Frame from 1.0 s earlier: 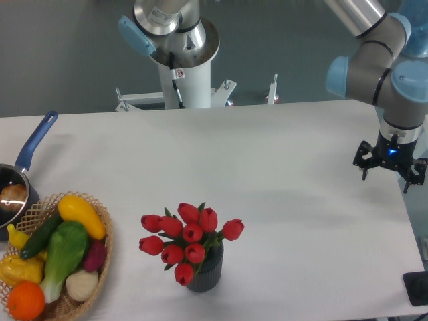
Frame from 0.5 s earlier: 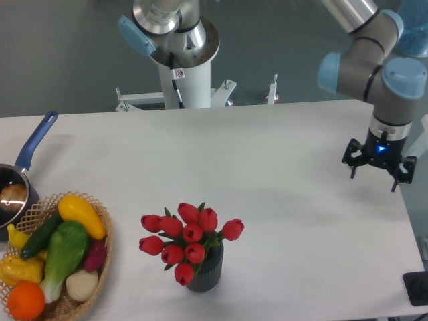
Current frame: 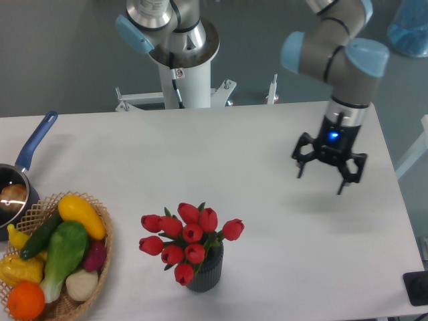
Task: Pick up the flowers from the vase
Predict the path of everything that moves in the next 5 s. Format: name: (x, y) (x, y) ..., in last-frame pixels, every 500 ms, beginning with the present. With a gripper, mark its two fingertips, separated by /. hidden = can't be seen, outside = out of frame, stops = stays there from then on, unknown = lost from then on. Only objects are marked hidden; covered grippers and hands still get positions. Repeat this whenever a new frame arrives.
red tulip bouquet: (191, 244) (191, 244) (191, 244) (191, 244) (190, 244) (189, 244) (188, 245) (186, 233) (183, 218) (202, 193) (218, 167)
gripper: (339, 189)/(302, 175) (282, 202)/(249, 183) (249, 214)/(215, 189) (234, 233)/(201, 204) (243, 249)/(209, 218) (214, 254)/(184, 220) (194, 243)/(192, 240) (193, 235)/(193, 235) (188, 220)/(188, 220) (207, 198)/(207, 198) (218, 179)/(218, 179)

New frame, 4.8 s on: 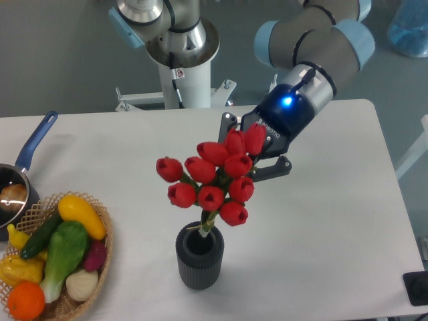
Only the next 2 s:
red tulip bouquet: (214, 176) (225, 150) (327, 159) (344, 199) (356, 205)
gripper: (216, 187)/(216, 187) (220, 162)/(220, 162) (321, 163)/(321, 163) (343, 196)/(343, 196) (359, 194)/(359, 194)

